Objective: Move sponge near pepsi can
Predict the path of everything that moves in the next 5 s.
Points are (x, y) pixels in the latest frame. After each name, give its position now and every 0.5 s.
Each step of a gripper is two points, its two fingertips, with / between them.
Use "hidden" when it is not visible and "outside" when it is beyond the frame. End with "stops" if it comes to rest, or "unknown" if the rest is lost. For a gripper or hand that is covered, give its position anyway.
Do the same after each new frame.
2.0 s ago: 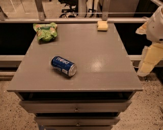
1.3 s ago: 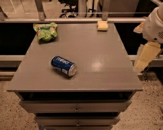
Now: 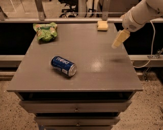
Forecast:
yellow sponge: (103, 26) (103, 26) (103, 26) (103, 26) (103, 26) (103, 26) (103, 26) (103, 25) (102, 25) (101, 25) (100, 28)
robot gripper: (113, 47)/(121, 18) (110, 43)/(120, 15) (103, 30)/(118, 9) (100, 29)/(113, 13) (97, 27)/(108, 17) (96, 29)/(106, 20) (98, 29)/(104, 23) (99, 28)/(104, 23) (100, 29)/(104, 22) (101, 29)/(104, 22) (101, 33)/(103, 24)

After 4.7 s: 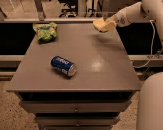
yellow sponge: (101, 25) (99, 29) (97, 34) (95, 39) (92, 46) (88, 53) (87, 57) stops
robot gripper: (102, 30)/(104, 22) (101, 34)/(102, 26) (101, 38)/(101, 29) (100, 44)/(98, 34) (98, 50)/(94, 41) (95, 57)/(91, 48) (94, 60)/(89, 51) (94, 62)/(89, 53) (94, 62)/(88, 53) (96, 63)/(87, 50) (103, 66)/(88, 44)

